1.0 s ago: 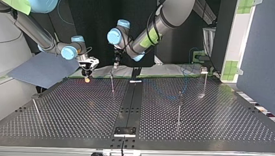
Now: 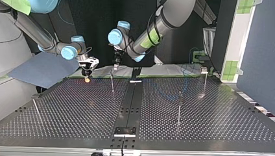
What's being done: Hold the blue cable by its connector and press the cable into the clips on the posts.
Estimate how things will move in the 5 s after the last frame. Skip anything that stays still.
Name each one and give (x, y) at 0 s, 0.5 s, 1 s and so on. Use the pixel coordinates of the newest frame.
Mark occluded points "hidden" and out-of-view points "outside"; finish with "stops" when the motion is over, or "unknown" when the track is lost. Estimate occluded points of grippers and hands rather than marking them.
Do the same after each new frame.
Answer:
robot's left gripper: (116, 67) (116, 65) (121, 66) (123, 65) (127, 61) (134, 56) (141, 48) (147, 41) (151, 37) stops

